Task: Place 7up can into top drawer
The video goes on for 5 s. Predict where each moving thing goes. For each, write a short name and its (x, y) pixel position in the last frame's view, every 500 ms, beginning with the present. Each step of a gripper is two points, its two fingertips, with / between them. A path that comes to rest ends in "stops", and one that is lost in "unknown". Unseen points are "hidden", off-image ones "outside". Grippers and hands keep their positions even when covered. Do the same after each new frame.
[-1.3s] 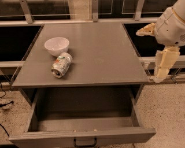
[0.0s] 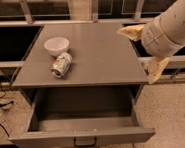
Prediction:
robot gripper: (117, 32)/(150, 83) (111, 29)/(147, 80) (105, 27)/(143, 77) (91, 28)/(133, 72) (77, 32)/(121, 68) (64, 34)/(109, 66) (50, 36)/(95, 64) (49, 36)/(94, 63) (44, 36)/(89, 62) (43, 38)/(87, 62) (42, 41)/(85, 63)

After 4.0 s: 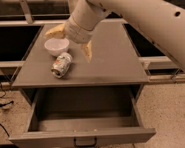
silver 7up can: (62, 65) (62, 65) (62, 65) (62, 65) (62, 65) (62, 65) (62, 65) (57, 65) (57, 65) (58, 65) (62, 65)
robot gripper: (44, 36)/(89, 62) (43, 38)/(87, 62) (42, 41)/(85, 63) (41, 46)/(83, 65) (38, 51)/(79, 67) (39, 56)/(76, 69) (40, 60)/(72, 71) (46, 63)/(65, 70) (47, 64)/(64, 69) (47, 63)/(65, 69) (51, 64)/(69, 70)

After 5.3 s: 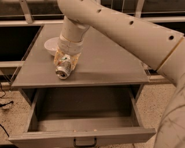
silver 7up can: (65, 66) (66, 66) (68, 66) (69, 66) (67, 66) (66, 66) (64, 66) (67, 66) (65, 66) (66, 66) (67, 66)
robot gripper: (55, 64)/(73, 70) (56, 64)/(74, 70) (58, 64)/(76, 70) (59, 64)/(76, 70) (58, 64)/(75, 70) (57, 64)/(74, 70) (48, 62)/(78, 71) (40, 57)/(85, 69) (39, 57)/(84, 69) (40, 60)/(82, 71) (42, 62)/(79, 72)

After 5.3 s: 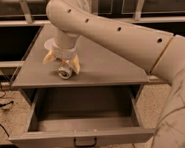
silver 7up can: (67, 66) (63, 65) (62, 65) (61, 64) (60, 61) (59, 58) (59, 56) (61, 57) (63, 62) (64, 72) (65, 80)
robot gripper: (43, 63)/(78, 74) (49, 66)/(72, 73) (49, 66)/(68, 74) (48, 63)/(66, 74) (46, 58)/(65, 71) (44, 54)/(63, 69) (44, 51)/(64, 68) (46, 52)/(66, 69) (49, 55)/(68, 73) (50, 63)/(69, 84) (51, 68)/(68, 92)

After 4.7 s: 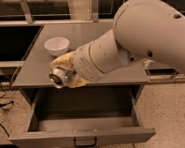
silver 7up can: (65, 75) (66, 82) (67, 88) (67, 94) (66, 100) (66, 106) (68, 110) (68, 110) (71, 110) (75, 109) (78, 108)
robot gripper: (50, 65)/(69, 87) (53, 70)/(68, 96) (57, 75)/(66, 104) (58, 80)/(63, 110) (57, 87)/(61, 117) (58, 94)/(63, 123) (59, 99)/(64, 126) (59, 102)/(66, 125) (62, 102)/(70, 124) (66, 103)/(75, 123) (69, 103)/(80, 121)

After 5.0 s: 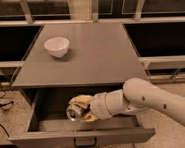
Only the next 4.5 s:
silver 7up can: (78, 108) (82, 107) (85, 108) (85, 108) (85, 108) (87, 109) (91, 110) (93, 110) (97, 110) (99, 110)
robot gripper: (69, 103)/(80, 121) (72, 103)/(84, 119) (76, 104)/(87, 118) (76, 105)/(88, 118) (76, 107)/(89, 118) (78, 110)/(92, 118) (82, 112)/(96, 118) (84, 112)/(98, 117) (88, 112)/(102, 117) (91, 112)/(106, 117)

